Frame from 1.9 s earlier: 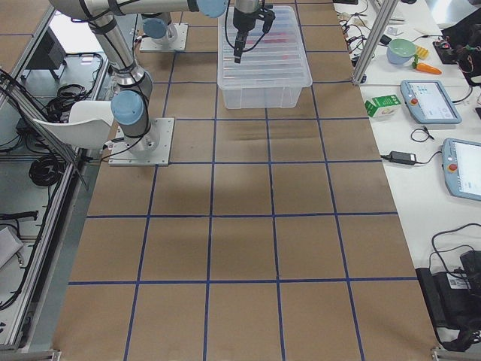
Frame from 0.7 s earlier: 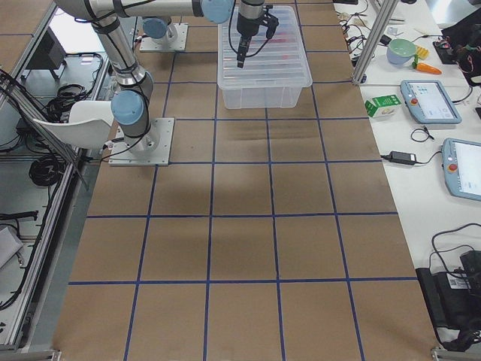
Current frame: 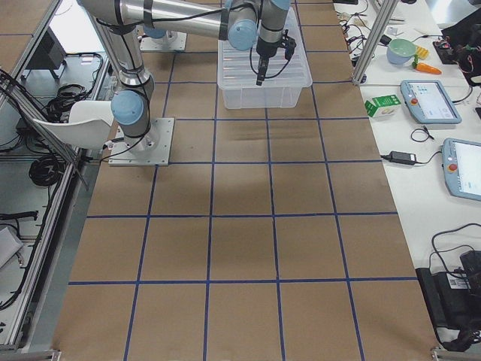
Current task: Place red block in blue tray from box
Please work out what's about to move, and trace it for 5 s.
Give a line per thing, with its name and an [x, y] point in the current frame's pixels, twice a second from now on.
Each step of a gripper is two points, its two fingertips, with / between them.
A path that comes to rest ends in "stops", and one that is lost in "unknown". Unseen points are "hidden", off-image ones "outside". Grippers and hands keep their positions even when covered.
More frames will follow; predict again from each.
clear plastic box lid: [262, 44] [262, 44] [262, 45] [263, 46] [263, 49] [264, 54] [264, 58] [265, 63] [265, 66] [265, 70] [265, 71]
robot's right gripper: [261, 70]/[259, 85] [265, 79]/[264, 93] [267, 83]/[266, 98] [269, 87]/[267, 102] [271, 89]/[269, 105] [273, 97]/[271, 113] [274, 101]/[272, 117] [274, 105]/[273, 122] [274, 110]/[273, 127] [273, 113]/[273, 131] [273, 114]/[273, 132]

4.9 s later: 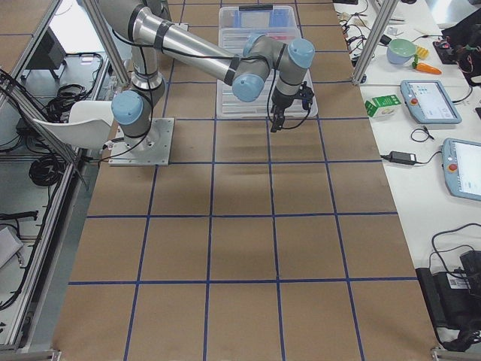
robot's left gripper: outside outside outside [259, 3]/[256, 12] [253, 19]/[248, 28] [250, 24]/[246, 33] [249, 29]/[246, 37] [249, 32]/[245, 40] [249, 34]/[245, 42] stops
robot's right gripper: [273, 114]/[273, 132] [273, 114]/[273, 132] [273, 107]/[273, 124] [261, 87]/[261, 105] [246, 66]/[244, 83] [243, 59]/[241, 75] [243, 54]/[239, 69] [241, 51]/[237, 66] [240, 52]/[237, 67] [244, 51]/[241, 66] [250, 52]/[247, 67]

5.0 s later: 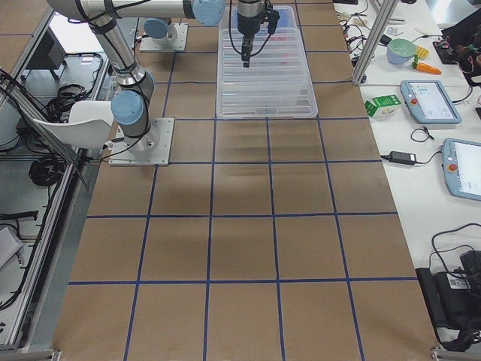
robot's left gripper: [248, 37]/[245, 45] [248, 38]/[245, 46] [248, 40]/[245, 47] [247, 43]/[246, 46] [253, 34]/[252, 37] [253, 13]/[253, 16] outside outside [256, 11]/[256, 13] [255, 16]/[255, 18] [259, 8]/[259, 13]
robot's right gripper: [250, 51]/[247, 67] [249, 55]/[246, 70] [249, 56]/[247, 72] [243, 52]/[242, 67] [243, 52]/[241, 67] [243, 52]/[241, 68] [243, 52]/[241, 67] [243, 52]/[241, 67] [242, 52]/[240, 67] stops

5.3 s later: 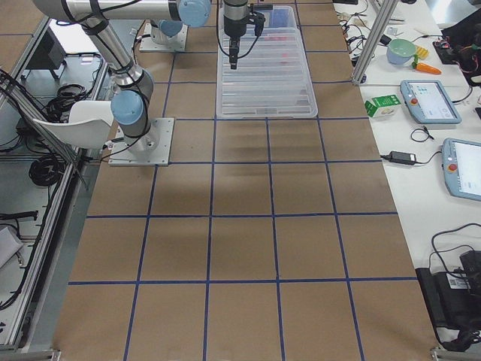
robot's left gripper: outside/[262, 1] outside outside stops

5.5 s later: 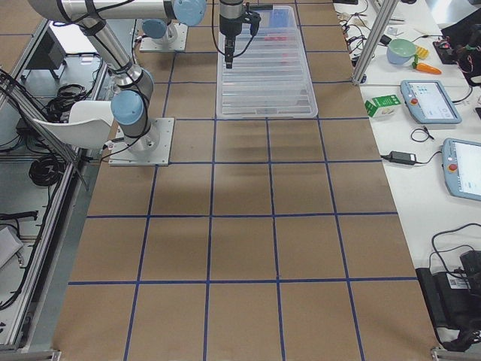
clear plastic box lid: [265, 71] [265, 71] [265, 71] [265, 71] [264, 70] [264, 69] [264, 68] [263, 60] [263, 52] [263, 47] [262, 44]
robot's right gripper: [231, 53]/[229, 68] [232, 53]/[230, 68] [239, 71]/[238, 88] [254, 107]/[255, 125] [264, 121]/[265, 140] [265, 121]/[267, 140] [265, 117]/[268, 135] [266, 110]/[268, 128] [267, 99]/[268, 116] [266, 92]/[267, 108] [269, 80]/[270, 96]

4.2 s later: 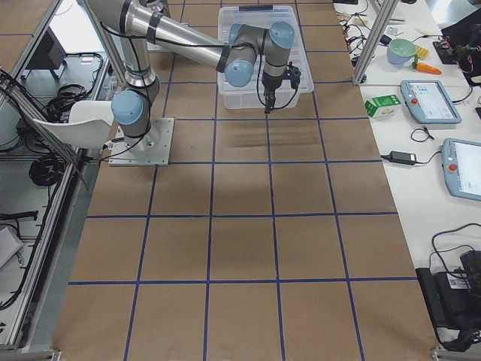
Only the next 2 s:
robot's right gripper: [267, 96]/[267, 113] [267, 90]/[268, 106] [266, 74]/[267, 90] [249, 54]/[248, 69] [245, 51]/[244, 66]

